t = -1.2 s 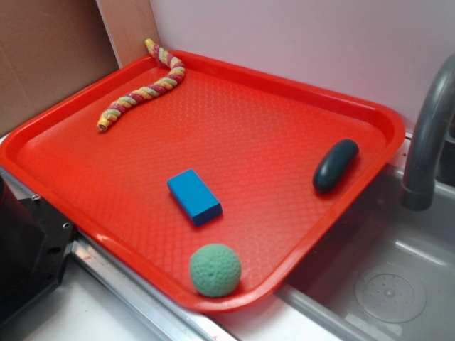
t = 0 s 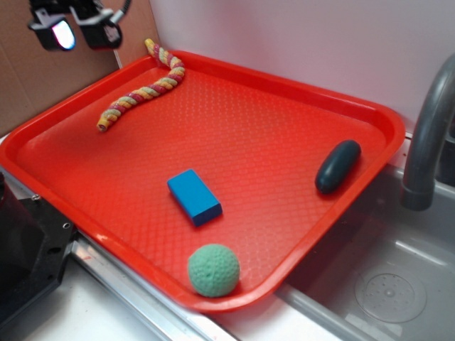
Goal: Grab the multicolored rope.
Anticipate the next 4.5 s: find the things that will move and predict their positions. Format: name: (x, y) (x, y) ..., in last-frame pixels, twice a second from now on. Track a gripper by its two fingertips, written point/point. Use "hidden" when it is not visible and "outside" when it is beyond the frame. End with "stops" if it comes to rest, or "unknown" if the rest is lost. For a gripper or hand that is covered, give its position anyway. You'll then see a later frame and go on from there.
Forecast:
multicolored twisted rope: (150, 89) (150, 89) (150, 89) (150, 89) (150, 89) (152, 91) (154, 91) (149, 97) (129, 83) (117, 25)
robot's right gripper: (76, 46)/(114, 44) (98, 63)/(135, 64) (98, 63)/(135, 64) (117, 102)/(153, 109) (126, 103)/(161, 111) (139, 104)/(167, 110) (147, 106)/(164, 110) (147, 106)/(163, 110) (143, 94)/(159, 98) outside

